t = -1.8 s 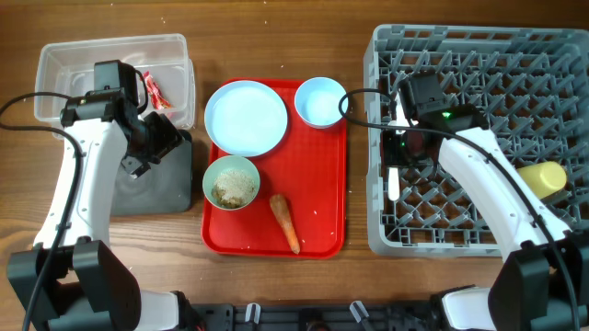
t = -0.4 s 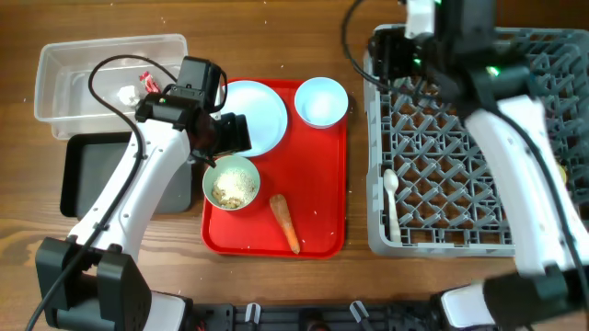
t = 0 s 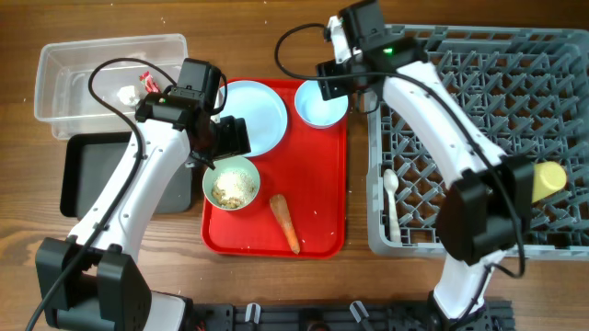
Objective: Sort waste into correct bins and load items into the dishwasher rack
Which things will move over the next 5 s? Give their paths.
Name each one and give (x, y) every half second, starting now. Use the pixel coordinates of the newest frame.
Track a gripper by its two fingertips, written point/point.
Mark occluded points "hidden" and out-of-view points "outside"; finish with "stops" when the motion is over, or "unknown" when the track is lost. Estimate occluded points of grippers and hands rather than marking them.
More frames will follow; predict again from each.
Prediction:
small light blue bowl: (321, 102) (321, 102) (323, 100) (322, 100) (321, 100) (318, 101) (312, 101) (347, 63) (451, 52) hidden (572, 77)
robot's right gripper: (320, 83)/(348, 74) (321, 95)/(345, 89) (326, 103)/(342, 99) (322, 83)/(344, 78) (333, 87)/(351, 83) (339, 95)/(343, 94) (337, 97)/(338, 97) (370, 62)/(371, 62) (496, 46)/(496, 46) outside (582, 81)/(583, 81)

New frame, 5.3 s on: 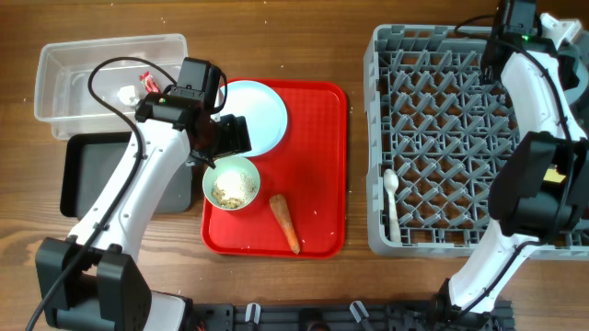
small light blue bowl: (569, 77) (547, 73) hidden hidden hidden (493, 84) stops
pale green bowl: (231, 183) (231, 183) (231, 183) (231, 183) (231, 183) (231, 183) (216, 177) (198, 169) (179, 161) (152, 154) (146, 150)
rice and food scraps: (233, 188) (233, 188) (233, 188) (233, 188) (233, 188) (233, 188) (219, 181) (201, 173) (184, 165) (150, 162) (141, 173)
robot's left gripper: (211, 152)/(247, 144) (211, 152)/(247, 144) (211, 152)/(247, 143) (207, 153)/(251, 143) (221, 158)/(258, 151) (245, 182)/(279, 178) (260, 178)/(263, 178) (258, 176)/(258, 176) (206, 147)/(206, 147) (155, 133)/(155, 133) (144, 140)/(144, 140)
robot's right gripper: (577, 81)/(577, 81) (561, 76)/(561, 77) (511, 101)/(512, 101) (472, 88)/(495, 93) (416, 91)/(448, 95) stops

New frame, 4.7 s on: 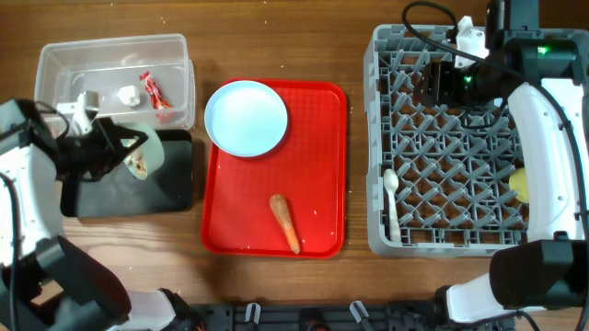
pale green bowl: (141, 151) (150, 150) (144, 152) (135, 153) (137, 155) (182, 166) (241, 179) (250, 178) (250, 178) (256, 168) (319, 109)
rice and food scraps: (136, 161) (144, 181) stops
robot's left gripper: (146, 137)/(146, 137) (144, 140)/(144, 140) (135, 143)/(135, 143) (124, 145)/(124, 145) (123, 147)/(123, 147) (190, 141)/(190, 141) (269, 176)/(269, 176) (251, 179)/(276, 176) (123, 199)/(157, 170) (109, 207)/(140, 173) (109, 207)/(140, 173)
robot's right gripper: (415, 93)/(446, 96) (415, 93)/(446, 96) (415, 95)/(446, 98) (416, 100)/(447, 103) (416, 103)/(447, 106) (416, 103)/(447, 106) (416, 103)/(447, 106) (400, 106)/(431, 107) (285, 143)/(314, 132) (277, 173)/(280, 172) (335, 92)/(336, 92)

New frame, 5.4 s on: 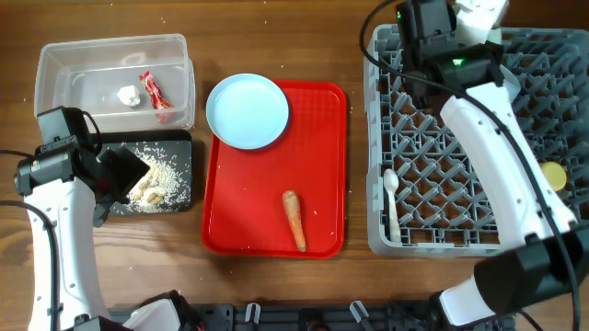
pale green bowl: (480, 33) (458, 66) (430, 94) (419, 105) (419, 105) (419, 105) hidden (419, 106) stops
light blue plate: (247, 111) (247, 111) (247, 111) (246, 112) (245, 112) (241, 126) (359, 78) (502, 33) (474, 85) (457, 87) (455, 87)
robot's left gripper: (109, 207)/(140, 173) (109, 207)/(140, 173) (108, 207)/(140, 173) (109, 207)/(141, 173) (110, 207)/(141, 172) (110, 207)/(141, 173) (110, 207)/(141, 173) (110, 207)/(141, 172) (110, 207)/(141, 172) (113, 206)/(144, 172) (180, 189)/(219, 168)
robot's right gripper: (494, 50)/(495, 51) (474, 84)/(474, 84) (425, 128)/(428, 128) (325, 54)/(354, 50) (268, 116)/(292, 115) (280, 125)/(280, 125) (397, 47)/(398, 47) (534, 58)/(534, 58) (518, 76)/(519, 76) (464, 104)/(469, 105) (423, 101)/(458, 105)

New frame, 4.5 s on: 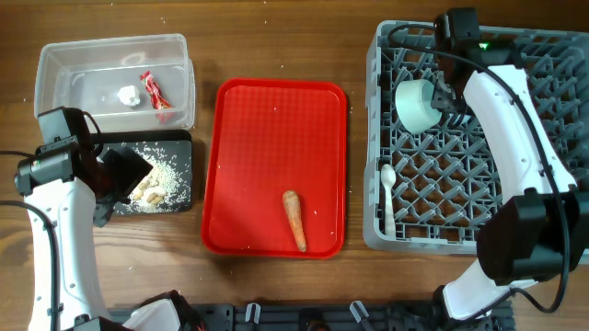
carrot: (294, 220) (294, 220) (294, 220) (293, 220) (276, 218) (217, 209) (158, 200) (122, 194) stops
robot's left gripper: (113, 206)/(144, 172) (180, 189)/(219, 168) (259, 204)/(300, 196) (286, 215)/(305, 211) (269, 207)/(279, 204) (133, 171)/(140, 162) (110, 193)/(114, 183) (104, 198)/(118, 172) (167, 146)/(203, 135) (158, 184)/(198, 172) (138, 199)/(190, 190)
robot's right gripper: (464, 104)/(469, 105) (423, 101)/(458, 105) (400, 110)/(437, 110) (399, 110)/(437, 111) (399, 111)/(437, 111) (399, 111)/(437, 111) (399, 111)/(437, 111) (398, 110)/(437, 110) (378, 101)/(420, 104) (396, 131)/(441, 133) (423, 155)/(478, 153)

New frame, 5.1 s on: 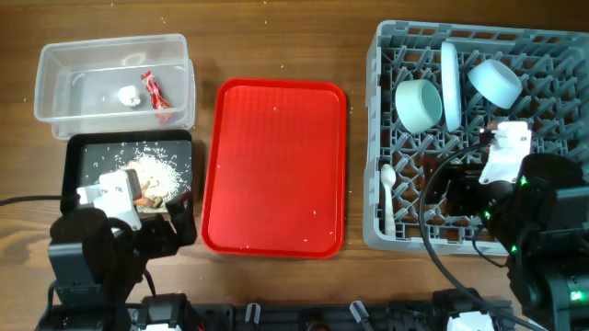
robot's left gripper: (136, 201)/(189, 193) (138, 206)/(190, 198) (138, 206)/(190, 198) (138, 207)/(190, 198) (138, 207)/(190, 198) (138, 207)/(190, 198) (138, 207)/(190, 198) (138, 207)/(190, 198) (138, 211)/(190, 203) (150, 178)/(199, 178) (146, 170)/(195, 170)
robot's right gripper: (426, 156)/(481, 155) (418, 153)/(471, 152) (427, 171)/(482, 167) (421, 163)/(474, 154) (411, 171)/(459, 166) stops

